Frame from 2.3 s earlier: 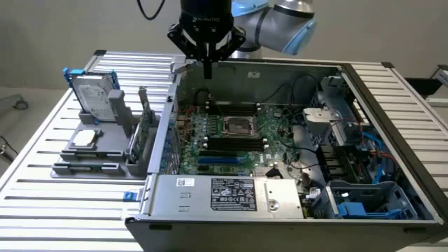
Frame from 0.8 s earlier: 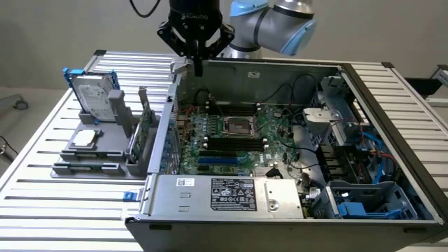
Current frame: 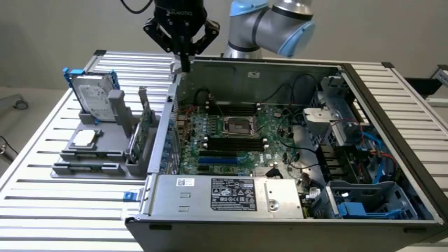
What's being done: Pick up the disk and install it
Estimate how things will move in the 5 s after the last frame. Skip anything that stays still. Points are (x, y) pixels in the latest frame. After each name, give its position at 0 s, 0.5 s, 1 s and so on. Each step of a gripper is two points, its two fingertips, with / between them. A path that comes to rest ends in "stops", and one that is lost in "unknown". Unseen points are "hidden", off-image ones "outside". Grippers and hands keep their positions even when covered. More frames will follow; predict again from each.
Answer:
gripper: (187, 71)/(187, 71) (180, 68)/(179, 68) (171, 66)/(171, 66) (161, 64)/(161, 64) (151, 62)/(151, 62) (141, 61)/(141, 60) (132, 58)/(132, 58) (124, 56)/(124, 56) (115, 54)/(115, 54) (106, 53)/(106, 53) (98, 52)/(98, 52)

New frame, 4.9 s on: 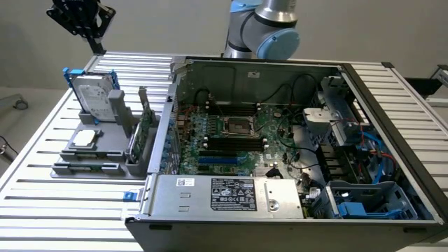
gripper: (99, 52)/(99, 52) (95, 50)/(95, 50) (92, 49)/(92, 49) (86, 48)/(86, 48) (81, 47)/(81, 47) (80, 47)/(79, 47) (78, 45)/(78, 45) stops

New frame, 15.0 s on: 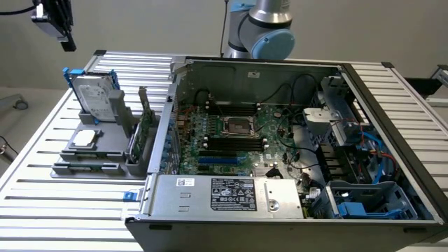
gripper: (71, 51)/(71, 51) (72, 50)/(70, 53) (74, 49)/(70, 56) (76, 52)/(71, 60) (77, 55)/(72, 64) (78, 59)/(74, 67) (80, 62)/(75, 71) (80, 65)/(75, 74) (79, 67)/(75, 75) stops

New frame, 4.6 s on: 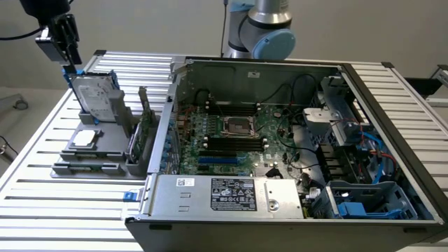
gripper: (78, 65)/(73, 74) (76, 67)/(71, 76) (77, 69)/(72, 78) (79, 69)/(74, 79) (79, 69)/(75, 79) (80, 68)/(75, 80) (82, 71)/(76, 83) (83, 74)/(77, 85) (85, 76)/(78, 88) (86, 79)/(79, 90) (87, 81)/(80, 92)

